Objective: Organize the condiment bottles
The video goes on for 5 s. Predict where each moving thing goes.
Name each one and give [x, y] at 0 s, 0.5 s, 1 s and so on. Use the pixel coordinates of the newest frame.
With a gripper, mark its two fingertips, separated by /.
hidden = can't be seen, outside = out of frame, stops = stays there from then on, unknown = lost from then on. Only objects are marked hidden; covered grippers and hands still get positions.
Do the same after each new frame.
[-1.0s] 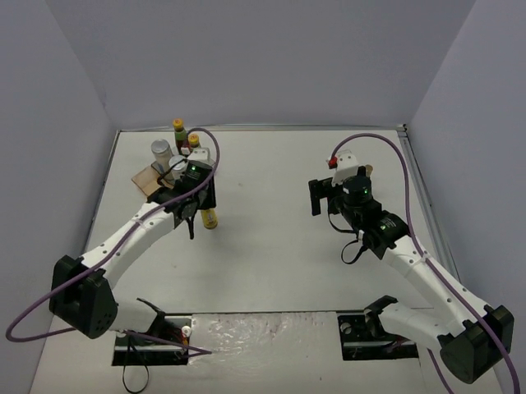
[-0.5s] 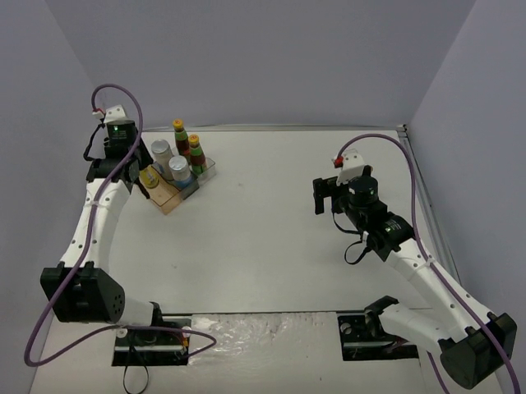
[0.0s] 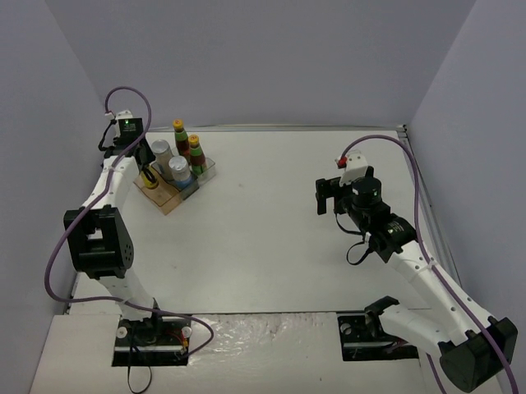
small yellow bottle: hidden hidden hidden hidden [362, 183] [360, 183] [325, 187] [253, 214] [246, 221] stops
robot's left gripper: [140, 160]/[145, 158] [141, 159]/[147, 157] [140, 166]/[151, 161] [126, 169]/[153, 157] [145, 199]/[174, 191] [166, 221]/[194, 220] [165, 217]/[193, 216] [163, 215]/[192, 214] [170, 215]/[198, 214] [203, 207]/[230, 211] [234, 212]/[255, 217]
robot's right gripper: [317, 194]/[347, 186] [318, 194]/[348, 187] [318, 194]/[348, 187] [340, 179]/[372, 180] [360, 170]/[386, 177] [359, 170]/[366, 171] [310, 177]/[315, 176] [244, 209]/[248, 205] [232, 221]/[247, 204] [278, 187]/[307, 172] [323, 183]/[355, 178]

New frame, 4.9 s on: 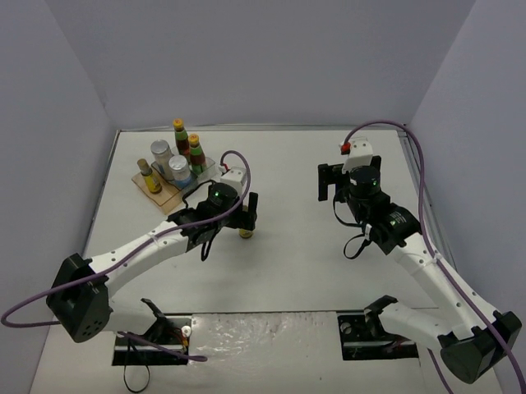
small yellow bottle: [245, 222] [243, 221] [198, 197] [155, 181] [157, 181] [162, 187] stops
robot's left gripper: [233, 211]/[256, 217] [242, 211]/[248, 212] [198, 191]/[205, 190] [142, 169]/[149, 167] [151, 170]/[157, 168] [156, 178]/[164, 176] [139, 175]/[166, 164] [125, 191]/[157, 183] [124, 231]/[157, 223] [122, 239]/[154, 231] [119, 240]/[152, 231]
robot's right gripper: [322, 181]/[354, 175] [325, 183]/[357, 179] [325, 183]/[357, 179] [325, 185]/[356, 180] [327, 187]/[358, 183] [327, 189]/[358, 184] [329, 187]/[361, 183] [352, 172]/[388, 172] [371, 201]/[407, 201] [366, 213]/[401, 212] [366, 213]/[401, 213]

